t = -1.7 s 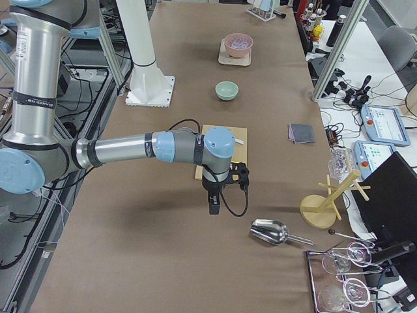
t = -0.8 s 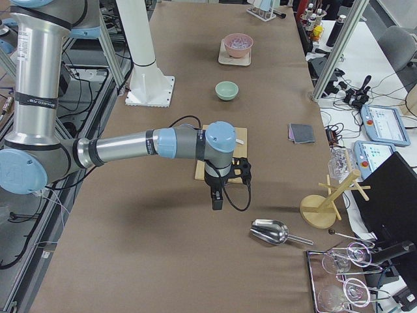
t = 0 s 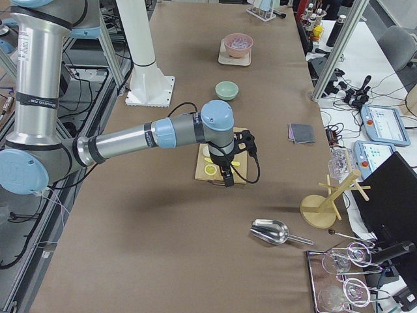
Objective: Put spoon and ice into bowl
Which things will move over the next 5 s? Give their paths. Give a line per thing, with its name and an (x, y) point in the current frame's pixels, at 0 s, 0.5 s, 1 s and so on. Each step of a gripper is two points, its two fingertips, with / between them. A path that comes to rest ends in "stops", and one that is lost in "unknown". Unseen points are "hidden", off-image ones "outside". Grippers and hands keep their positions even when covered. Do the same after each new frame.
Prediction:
robot's left gripper: outside outside outside (247, 6)/(245, 9) (241, 22)/(240, 25) (236, 33)/(236, 38) (234, 40)/(233, 45) stops
robot's right gripper: (221, 163)/(228, 184) (226, 158)/(235, 178) (231, 150)/(239, 170) (237, 130)/(240, 148) (235, 121)/(235, 137) stops

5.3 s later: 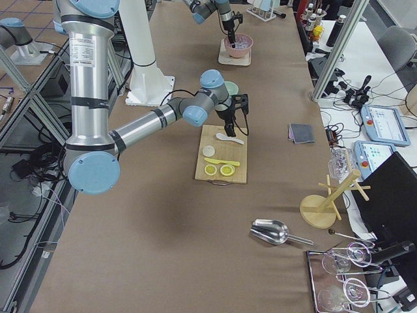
robot's left gripper: (234, 44)/(233, 48) (234, 45)/(233, 47) (233, 43)/(232, 46) (240, 44)/(240, 45) (243, 62)/(244, 63) (234, 79)/(235, 80) (230, 81)/(231, 83) (233, 68)/(233, 70) (250, 27)/(248, 30) (249, 10)/(245, 15) (248, 9)/(245, 14)
robot's right gripper: (234, 120)/(234, 136) (234, 120)/(234, 135) (234, 120)/(234, 136) (234, 120)/(235, 136) (235, 118)/(235, 134) (235, 117)/(236, 132) (235, 116)/(236, 131) (235, 117)/(236, 132) (237, 122)/(236, 136) (236, 132)/(235, 143) (234, 135)/(232, 143)

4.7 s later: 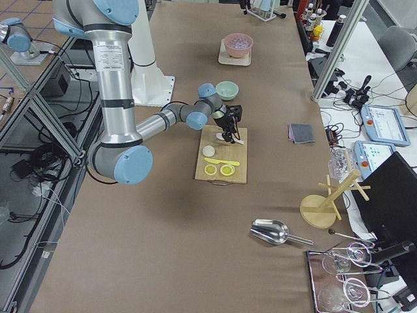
white spoon: (229, 138) (229, 137) (230, 135) (231, 130) (231, 113) (231, 96) (230, 88) (229, 92) stops
robot's left gripper: (249, 9)/(245, 14) (248, 9)/(245, 14) (248, 9)/(245, 15) (249, 10)/(246, 15) (249, 10)/(246, 15) (249, 11)/(246, 16) (249, 12)/(246, 17) (249, 12)/(246, 17) (248, 12)/(245, 17) (248, 3)/(245, 8) outside
robot's right gripper: (235, 133)/(233, 143) (233, 136)/(232, 144) (233, 138)/(232, 143) (235, 130)/(234, 133) (238, 110)/(237, 113) (235, 90)/(233, 92) (233, 88)/(232, 90) (234, 87)/(229, 93) (242, 82)/(236, 93) (248, 95)/(246, 106) (252, 116)/(256, 130)

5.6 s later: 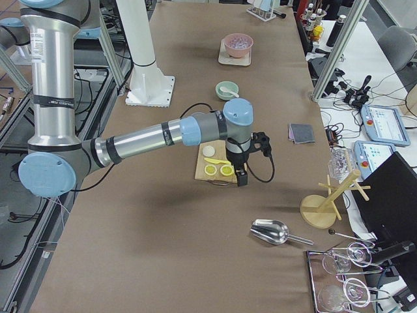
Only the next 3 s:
robot's right gripper: (235, 164)/(241, 183) (214, 195)/(216, 218) (210, 199)/(211, 222) (210, 198)/(212, 221) stops

